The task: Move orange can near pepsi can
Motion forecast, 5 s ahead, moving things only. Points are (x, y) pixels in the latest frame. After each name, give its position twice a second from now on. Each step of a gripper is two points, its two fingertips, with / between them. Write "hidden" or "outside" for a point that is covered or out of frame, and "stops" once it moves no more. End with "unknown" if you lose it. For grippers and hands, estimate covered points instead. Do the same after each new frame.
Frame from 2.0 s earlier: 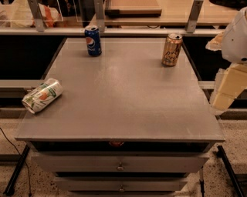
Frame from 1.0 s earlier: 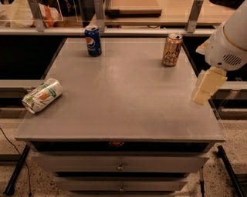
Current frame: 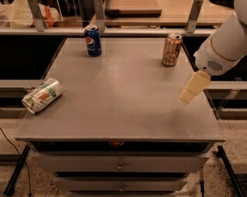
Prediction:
orange LaCroix can: (172, 50) (172, 50) (172, 50) (172, 50) (172, 50) (172, 50) (172, 50) (169, 50) (168, 46) (168, 39) (167, 36)
robot gripper: (183, 101)/(195, 55) (173, 89)/(192, 50) (168, 75)/(189, 43) (165, 69)/(186, 40) (163, 65)/(183, 39) (160, 61)/(178, 38) (157, 56)/(173, 40) (159, 53)/(169, 43) (159, 48)/(168, 39) (160, 42)/(168, 32) (158, 39)/(166, 30)

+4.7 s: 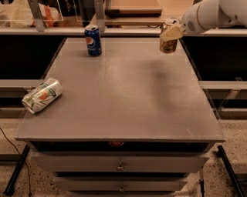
orange LaCroix can: (169, 36) (166, 37) (151, 37) (134, 37) (125, 36) (119, 38) (113, 40) (108, 42) (106, 43) stops
robot gripper: (161, 39)/(169, 29) (157, 40)/(165, 30) (143, 41)/(150, 30) (126, 41)/(131, 30) (117, 40)/(122, 29) (111, 42)/(116, 32) (105, 45)/(110, 34) (100, 47)/(105, 36) (98, 47)/(103, 37) (97, 47)/(102, 38) (96, 49)/(102, 36)

